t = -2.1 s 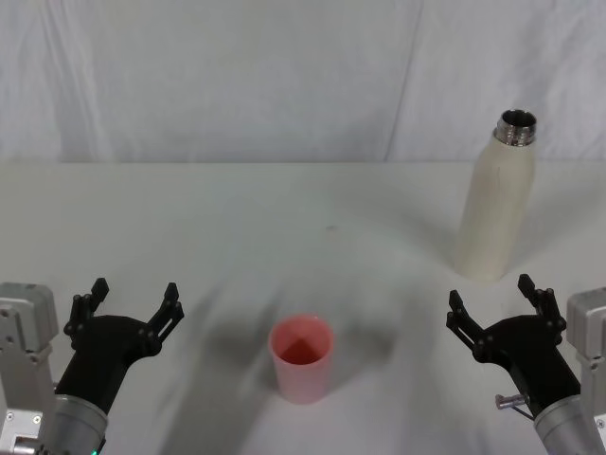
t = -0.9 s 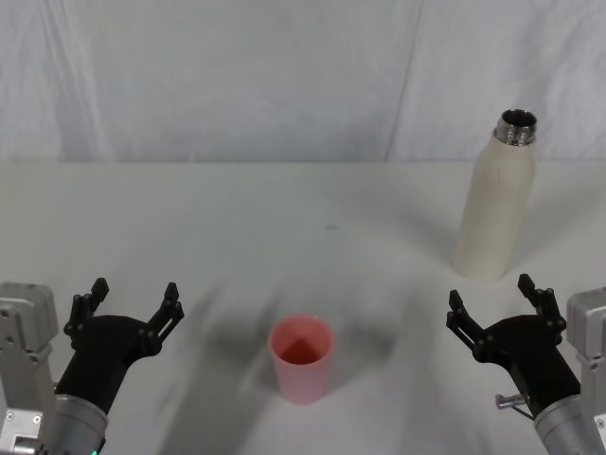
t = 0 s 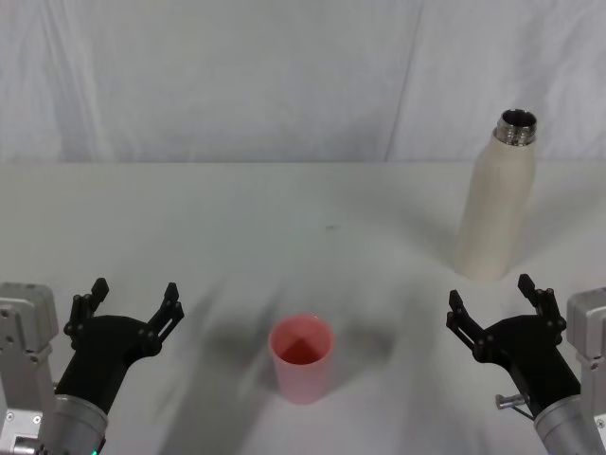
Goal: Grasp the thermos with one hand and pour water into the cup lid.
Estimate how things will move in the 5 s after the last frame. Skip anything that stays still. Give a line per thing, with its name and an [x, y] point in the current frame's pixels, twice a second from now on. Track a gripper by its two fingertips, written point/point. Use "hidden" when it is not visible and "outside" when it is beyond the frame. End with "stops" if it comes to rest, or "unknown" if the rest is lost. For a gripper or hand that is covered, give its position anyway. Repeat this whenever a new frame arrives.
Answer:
robot's right gripper: [454, 289]/[519, 276] [454, 289]/[519, 276] [454, 289]/[519, 276] [454, 289]/[519, 276] [459, 290]/[524, 277] [483, 284]/[549, 276] [494, 262]/[560, 254] [486, 238]/[548, 227] [477, 221]/[535, 210] [472, 226]/[528, 216] [477, 226]/[532, 218]

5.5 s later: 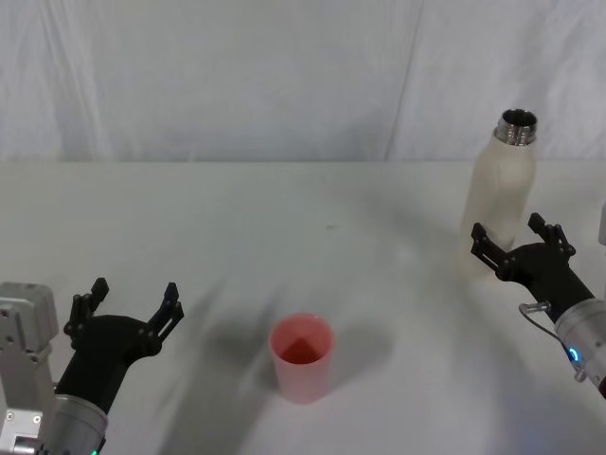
cream thermos bottle: [495, 200] [497, 200] [499, 200] [497, 199] [495, 198] [496, 198] [496, 198] [499, 196] [507, 190] [519, 184] [542, 179]
robot's right gripper: [476, 222]/[530, 215] [472, 218]/[525, 211] [468, 221]/[519, 214] [461, 217]/[511, 210] [457, 210]/[507, 202] [458, 211]/[506, 203] [459, 211]/[507, 203] [459, 211]/[507, 204] [459, 211]/[507, 204] [480, 196]/[530, 188] [504, 197]/[557, 184]

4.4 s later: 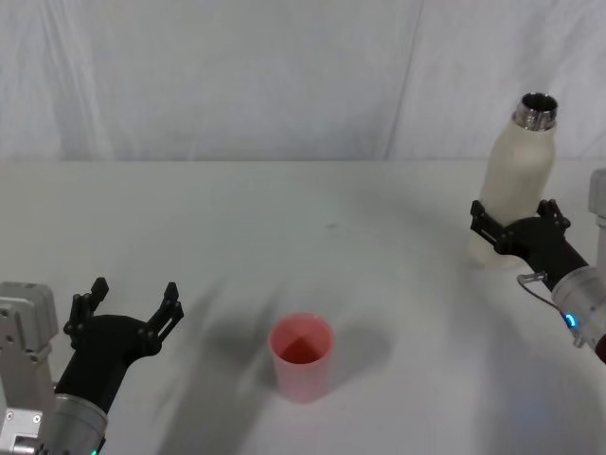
cream thermos bottle: [513, 185] [540, 178] [552, 183] [537, 190] [515, 201] [482, 221] [448, 242] [424, 252] [416, 252] [411, 247] [405, 245]
robot's right gripper: [475, 200]/[525, 191] [500, 196]/[552, 185] [512, 204]/[567, 187] [501, 214]/[557, 189] [488, 222]/[544, 192] [455, 246]/[505, 206] [430, 263]/[473, 217] [413, 268]/[448, 219] [413, 265]/[442, 214] [406, 257]/[433, 207] [401, 253]/[426, 203]

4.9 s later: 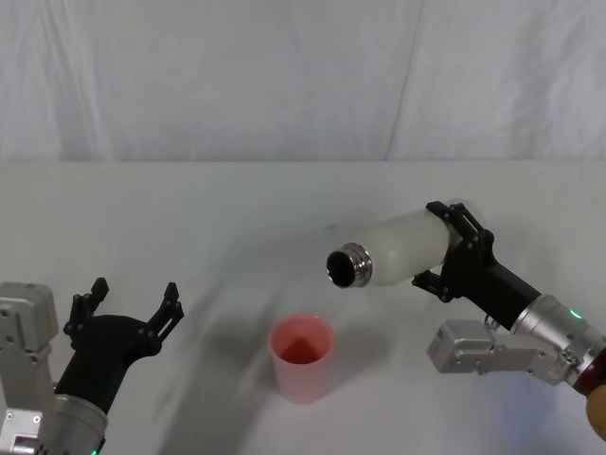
cream thermos bottle: [406, 246] [401, 244] [396, 247] [389, 258] stops
robot's right gripper: [402, 254]/[428, 204] [397, 251]/[421, 202] [392, 254]/[414, 205] [386, 263]/[405, 215] [385, 267]/[400, 220] [386, 264]/[400, 217] stops

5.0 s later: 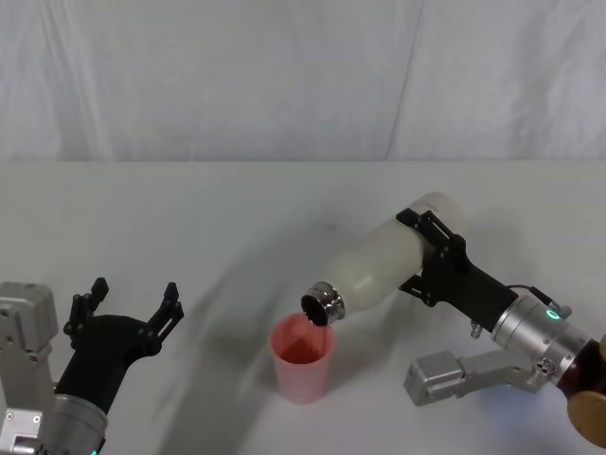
cream thermos bottle: [384, 259] [384, 260] [385, 259] [385, 259] [385, 259] [385, 259] [385, 259] [385, 260] [387, 255] [394, 238] [444, 192]
robot's right gripper: [384, 260]/[398, 214] [384, 261]/[398, 215] [385, 260]/[398, 214] [385, 260]/[399, 214] [385, 259]/[399, 213] [385, 259]/[398, 213] [385, 260]/[398, 215] [385, 261]/[399, 216] [385, 258]/[401, 211] [387, 251]/[413, 201] [421, 212]/[466, 168]

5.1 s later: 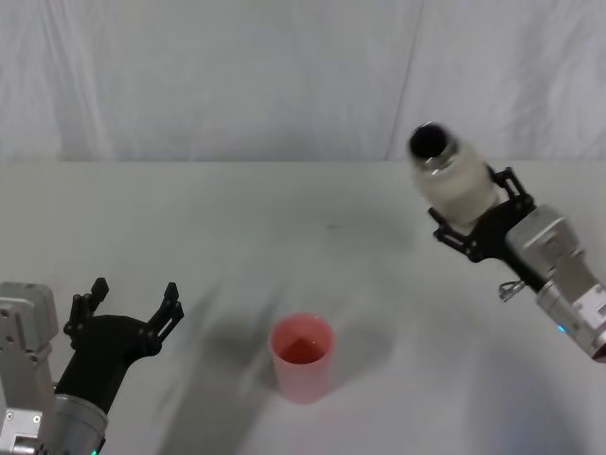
cream thermos bottle: [456, 182] [508, 173] [544, 185] [554, 197] [544, 192] [517, 187] [494, 195] [481, 201] stops
robot's right gripper: [432, 205]/[480, 165] [469, 195]/[521, 171] [499, 201]/[549, 194] [510, 211]/[558, 211] [501, 206]/[549, 204] [478, 200]/[525, 196] [457, 206]/[503, 199] [443, 218]/[488, 209] stops

